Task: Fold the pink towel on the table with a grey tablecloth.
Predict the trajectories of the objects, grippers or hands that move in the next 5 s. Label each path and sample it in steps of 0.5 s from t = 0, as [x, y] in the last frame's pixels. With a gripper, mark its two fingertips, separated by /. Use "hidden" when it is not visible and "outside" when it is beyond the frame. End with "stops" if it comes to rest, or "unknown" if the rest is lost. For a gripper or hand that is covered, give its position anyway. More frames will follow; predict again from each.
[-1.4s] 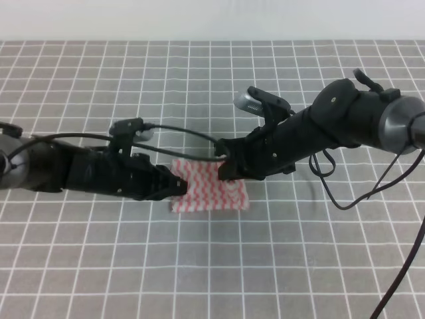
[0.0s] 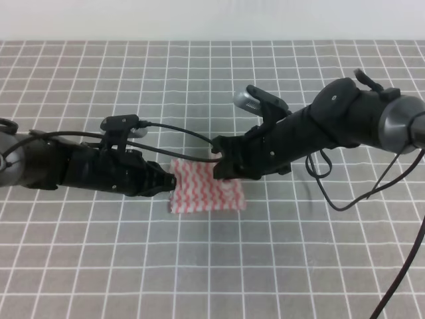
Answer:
pink and white zigzag towel: [207, 185] [202, 185] [199, 186] stops
left gripper: [175, 186]/[175, 177] [175, 186]/[175, 177] [175, 186]/[176, 177] [162, 171]/[163, 162] [162, 164]/[164, 156] [179, 173]/[180, 165] [184, 183]/[186, 175] [182, 191]/[184, 183] [181, 198]/[183, 190] [177, 189]/[179, 181] [172, 180]/[174, 171]
right gripper: [214, 174]/[212, 147] [198, 175]/[196, 147] [186, 178]/[183, 151] [182, 178]/[181, 152] [188, 173]/[191, 146] [206, 185]/[207, 154] [217, 201]/[215, 167] [217, 197]/[215, 164] [214, 184]/[212, 152] [211, 172]/[209, 141] [209, 160]/[206, 129]

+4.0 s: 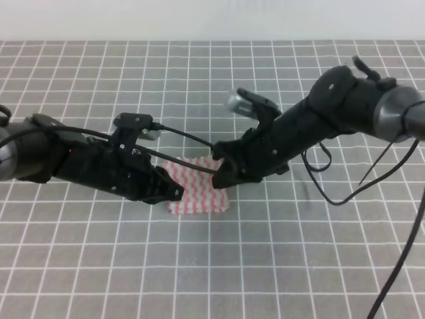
left gripper: [181, 198]/[183, 190] [177, 189]/[179, 181] [172, 180]/[174, 171] [170, 173]/[171, 164] [159, 167]/[158, 154] [121, 158]/[113, 131] outside outside outside outside outside
right gripper: [214, 184]/[212, 152] [211, 172]/[209, 141] [209, 160]/[206, 129] [218, 151]/[215, 121] [239, 141]/[237, 114] [270, 123]/[269, 98] outside outside outside outside outside

